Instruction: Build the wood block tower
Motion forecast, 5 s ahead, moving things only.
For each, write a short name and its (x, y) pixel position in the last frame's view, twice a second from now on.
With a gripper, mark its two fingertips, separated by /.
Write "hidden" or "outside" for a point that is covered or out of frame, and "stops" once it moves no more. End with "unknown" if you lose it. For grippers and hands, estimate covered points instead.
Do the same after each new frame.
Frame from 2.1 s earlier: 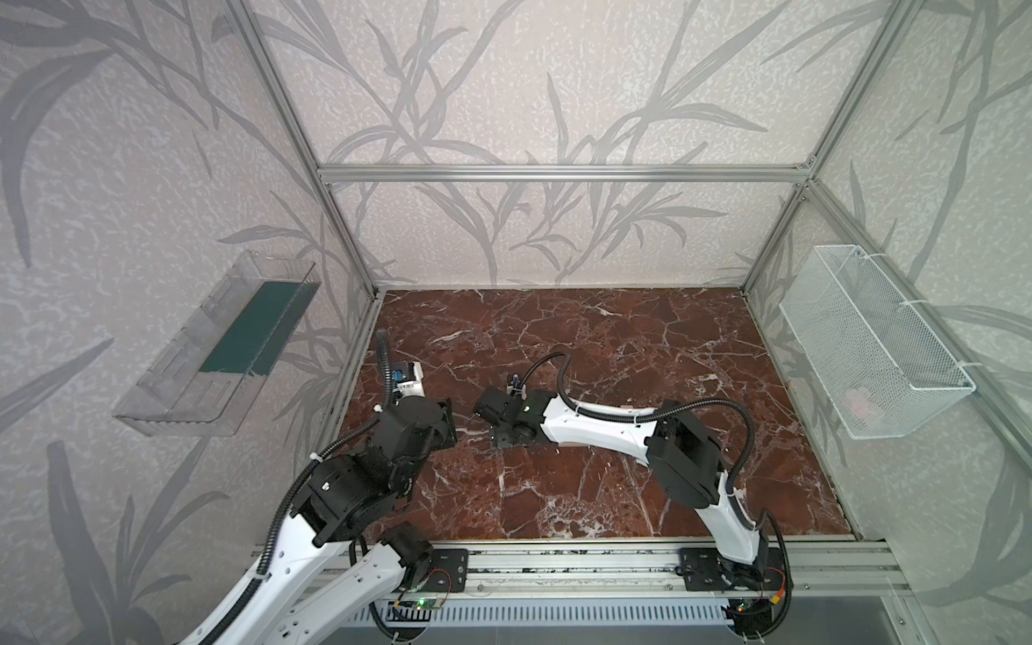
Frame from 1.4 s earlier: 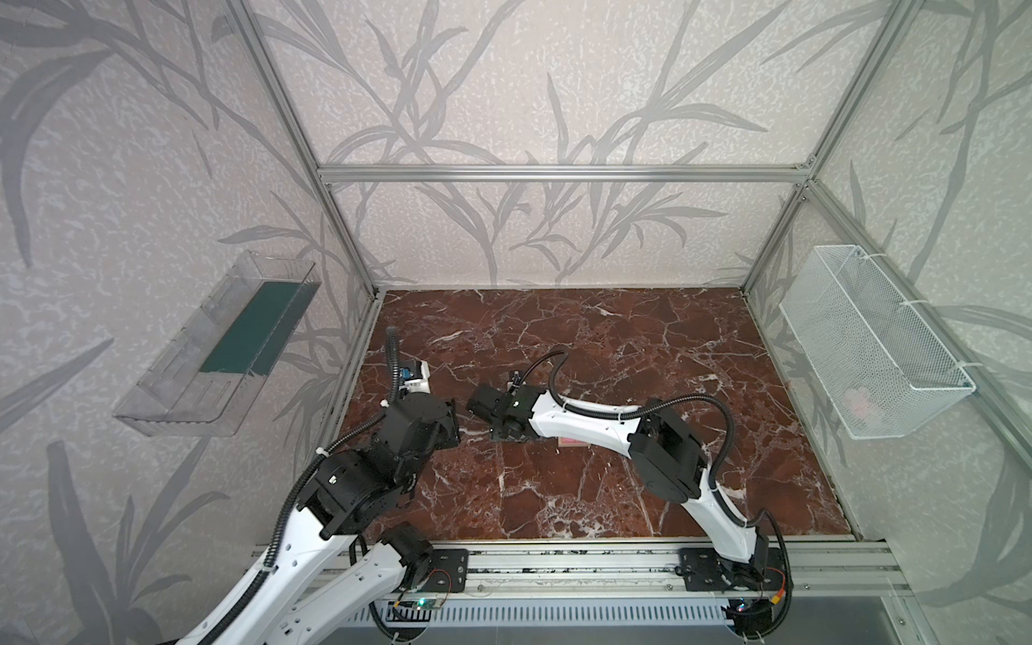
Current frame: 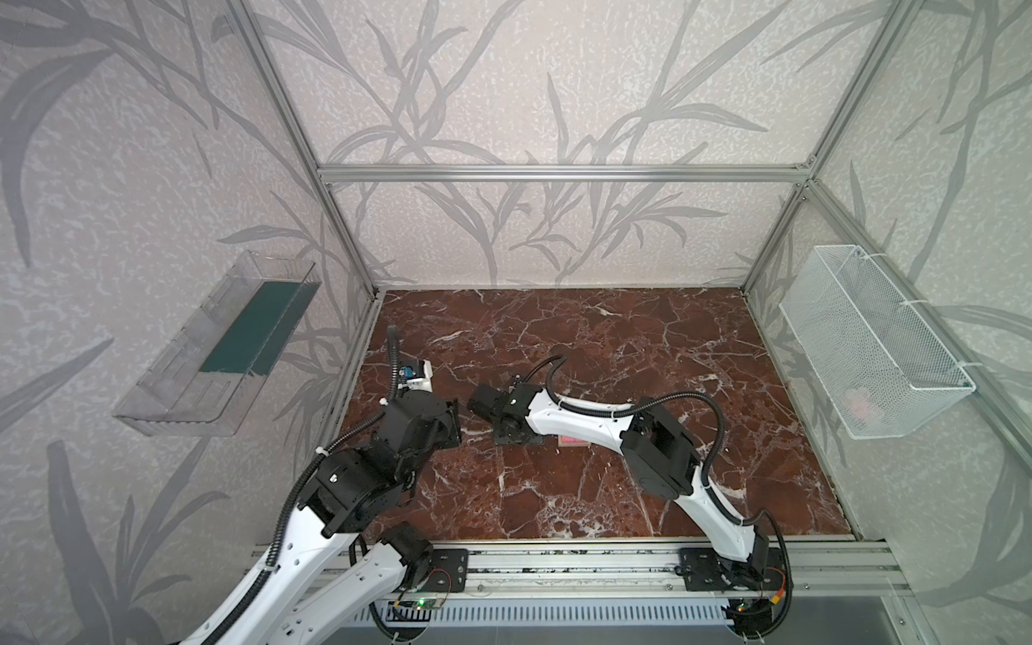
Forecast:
robot's right gripper: (506, 433)/(531, 433) (506, 435)/(529, 432) (504, 457)/(527, 450) (502, 468)/(530, 457) (502, 468)/(530, 457) (504, 465)/(532, 454) (505, 464)/(529, 455) (507, 443)/(531, 437) (541, 425)/(566, 421) (559, 422)/(583, 421) (558, 423)/(582, 423)

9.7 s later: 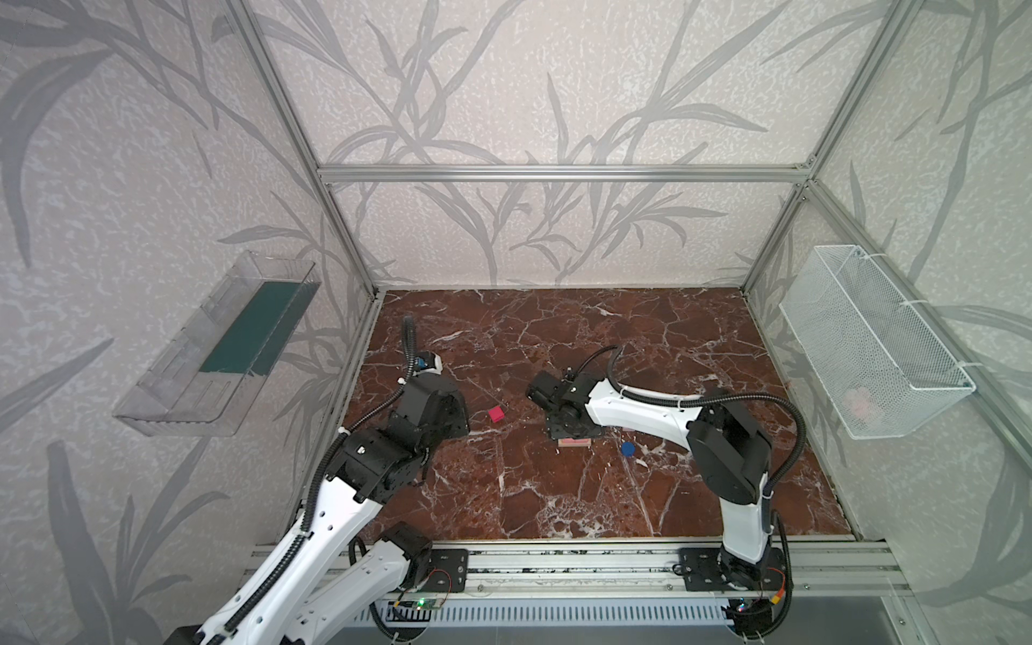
robot's left gripper: (443, 405)/(464, 401) (446, 406)/(467, 402) (460, 413)/(486, 409) (474, 425)/(503, 421) (485, 420)/(513, 414) (484, 419)/(506, 412) (487, 421)/(504, 415) (487, 419)/(503, 414) (489, 416)/(502, 411) stops
robot's right gripper: (558, 428)/(591, 426) (553, 413)/(593, 411) (576, 414)/(618, 413) (598, 412)/(637, 413) (619, 405)/(655, 409) stops

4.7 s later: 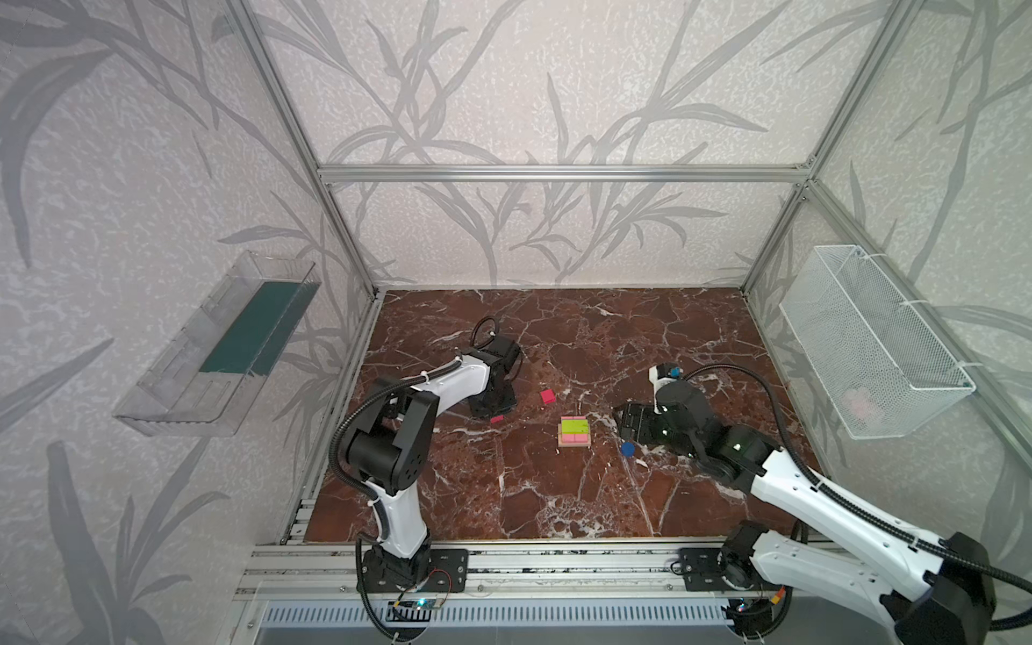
robot's left gripper: (493, 415)/(501, 412) (496, 400)/(504, 397) (521, 401)/(530, 400) (544, 408)/(553, 409) (557, 413)/(566, 413) (565, 415)/(574, 415) stops
robot's right gripper: (615, 411)/(648, 414) (618, 413)/(651, 416) (624, 420)/(656, 423) (631, 427)/(663, 430) (636, 432)/(668, 436) stops

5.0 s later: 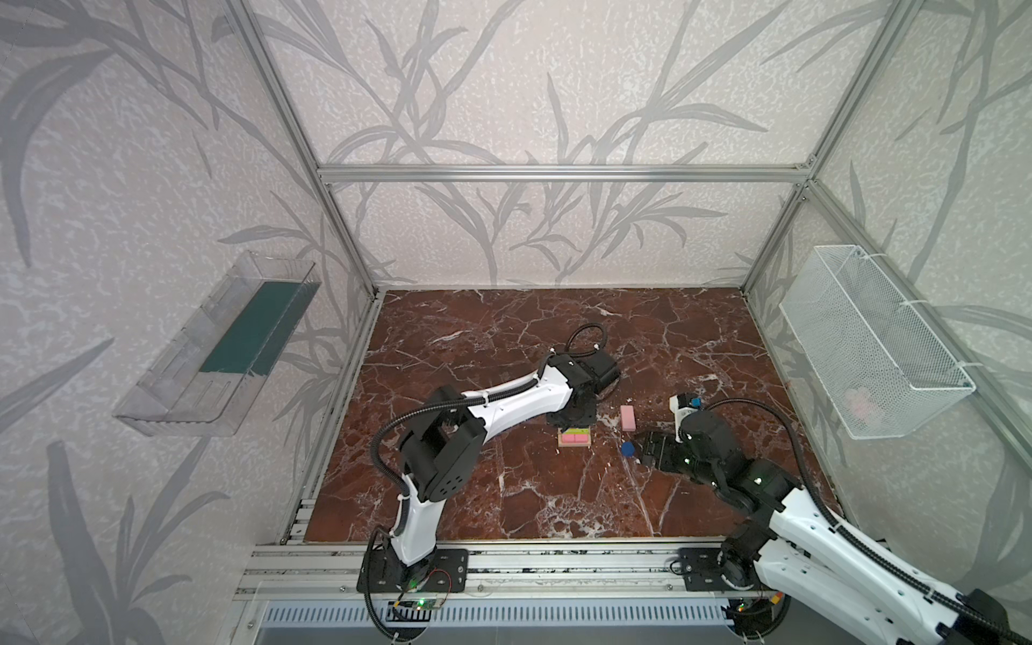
robot's left gripper: (566, 421)/(578, 421) (565, 423)/(578, 423) (563, 423)/(580, 423) (561, 416)/(583, 416) (542, 397)/(567, 397) (476, 399)/(500, 394) (448, 408)/(476, 401) stops
robot's right gripper: (634, 438)/(666, 443) (634, 439)/(666, 444) (634, 439)/(666, 444) (633, 439)/(665, 443) (618, 418)/(648, 420) (568, 387)/(596, 383) (535, 393)/(558, 384) (532, 397)/(554, 386) (540, 397)/(558, 389) stops

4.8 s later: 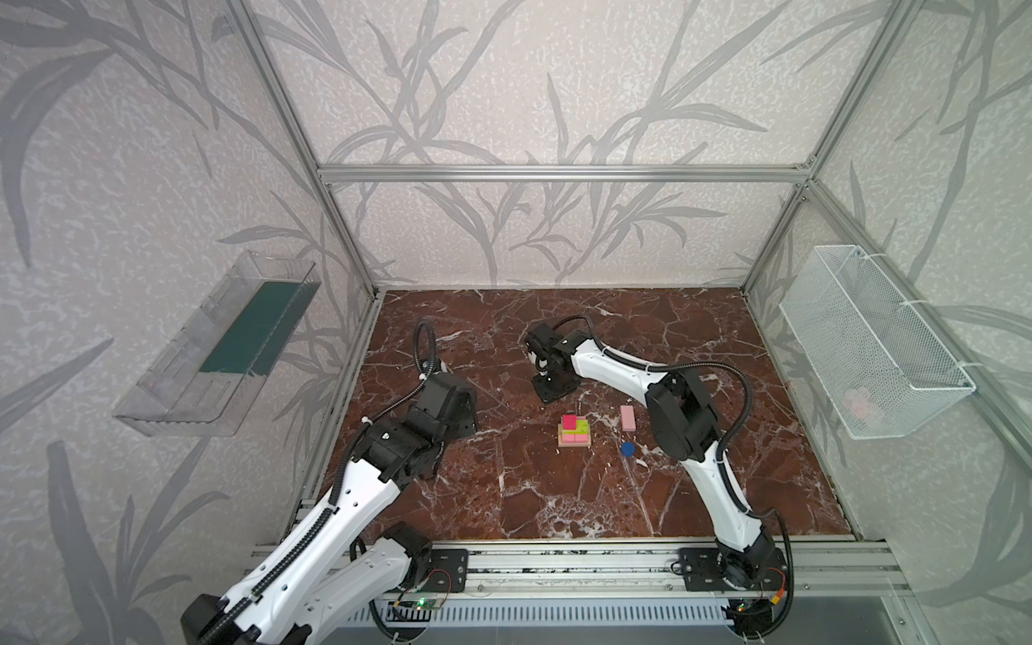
robot's left gripper: (442, 413)/(470, 406) (442, 413)/(470, 406) (441, 414)/(469, 407) (444, 414)/(471, 407) (456, 414)/(479, 408) (476, 413)/(492, 409) (485, 412)/(501, 409) stops
robot's right gripper: (541, 399)/(554, 393) (542, 399)/(551, 394) (542, 398)/(551, 394) (542, 383)/(551, 379) (565, 389)/(576, 385) (586, 411)/(597, 409) (586, 420)/(597, 419) (582, 420)/(593, 420) stops

